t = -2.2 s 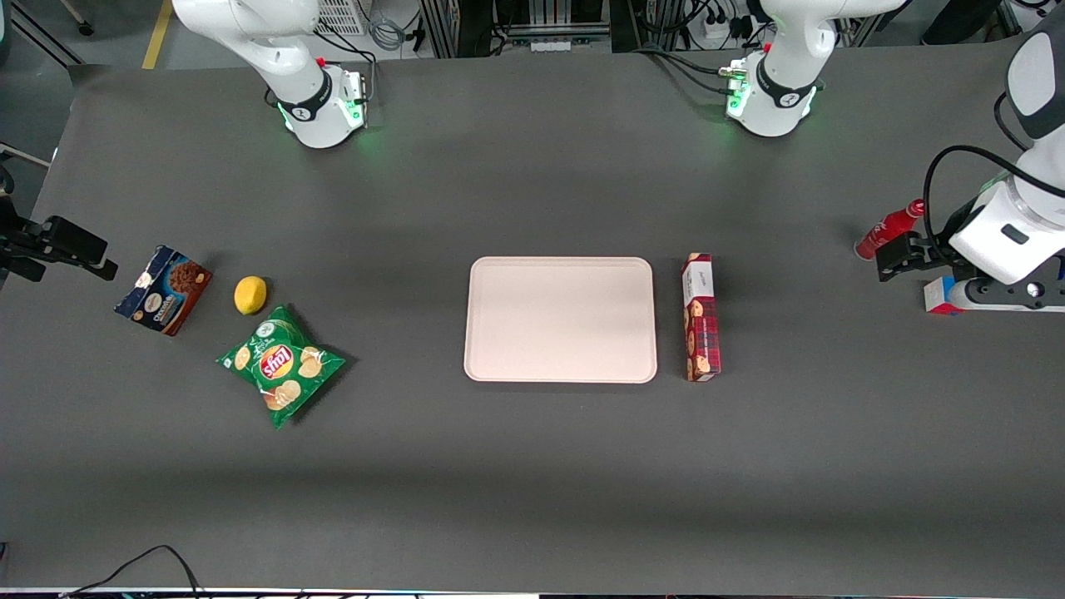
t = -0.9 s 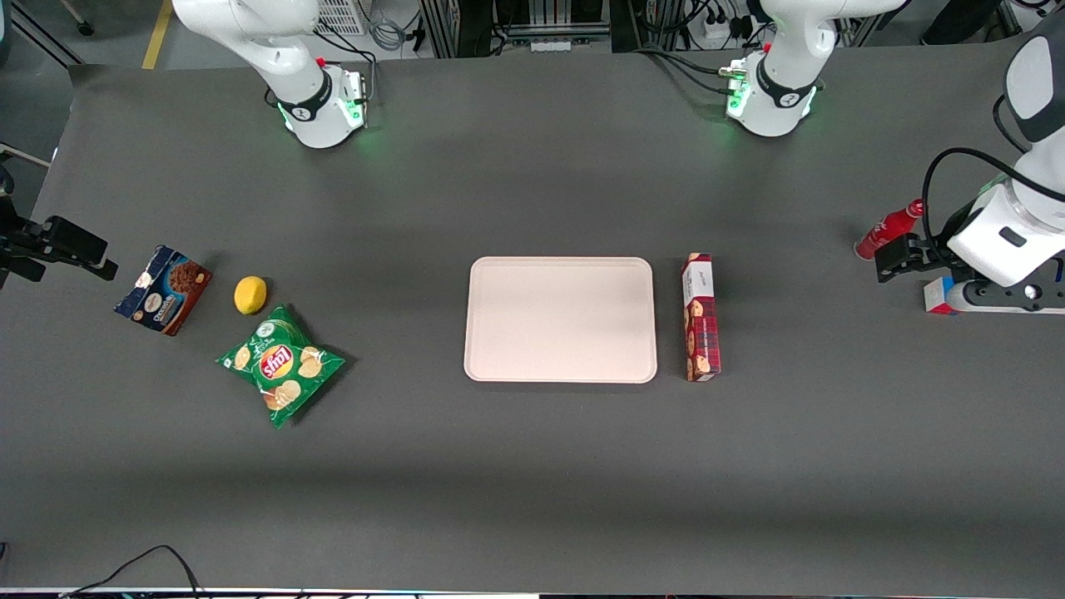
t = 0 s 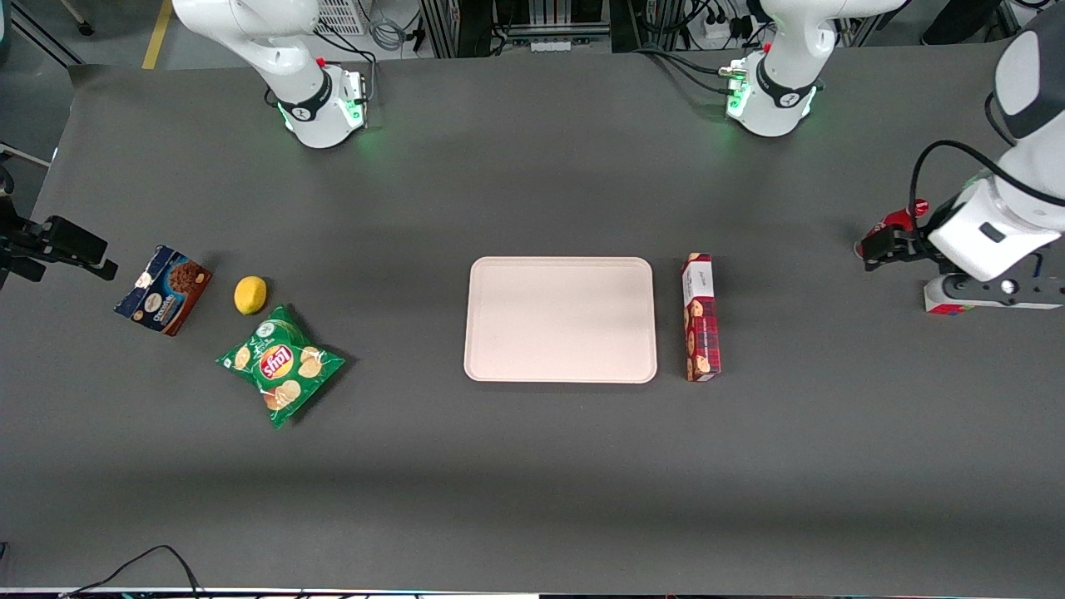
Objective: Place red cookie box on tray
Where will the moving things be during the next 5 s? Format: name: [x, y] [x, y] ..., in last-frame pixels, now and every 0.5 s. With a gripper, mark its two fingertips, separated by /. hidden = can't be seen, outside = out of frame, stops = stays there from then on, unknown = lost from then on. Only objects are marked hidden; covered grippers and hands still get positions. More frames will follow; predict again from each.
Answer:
red cookie box: [701, 316] [701, 316] [701, 316] [701, 316] [701, 316] [701, 316] [701, 316] [702, 317] [704, 319] [736, 304] [742, 284]
gripper: [869, 265]/[937, 267] [812, 252]/[877, 261] [751, 253]/[809, 266] [711, 283]/[762, 293] [697, 309]/[744, 318] [678, 311]/[723, 319] [676, 316]/[719, 325] [684, 321]/[706, 326] [691, 327]/[707, 330] [725, 313]/[743, 316] [738, 293]/[759, 297]

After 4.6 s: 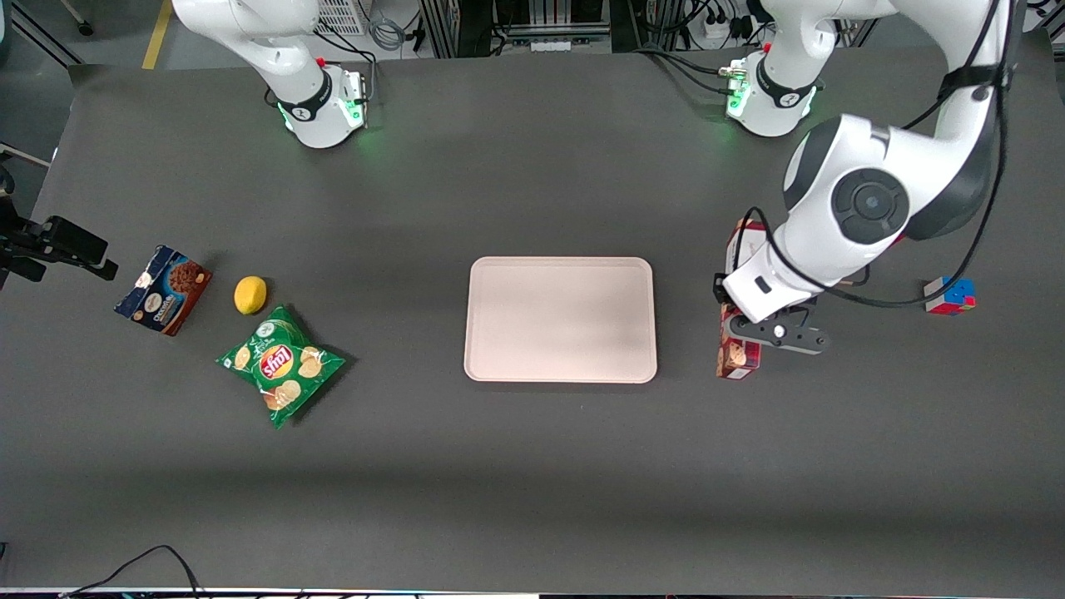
red cookie box: [744, 299] [739, 281] [684, 286] [629, 291] [625, 303] [628, 310] stops
gripper: [730, 307]/[749, 311] [728, 290]/[748, 294] [642, 275]/[661, 276] [611, 295]/[628, 296] [615, 311]/[631, 312] [616, 315]/[631, 315] [619, 320]/[634, 321] [620, 322]/[635, 322] [610, 320]/[646, 321] [607, 320]/[650, 320] [625, 318]/[672, 321]

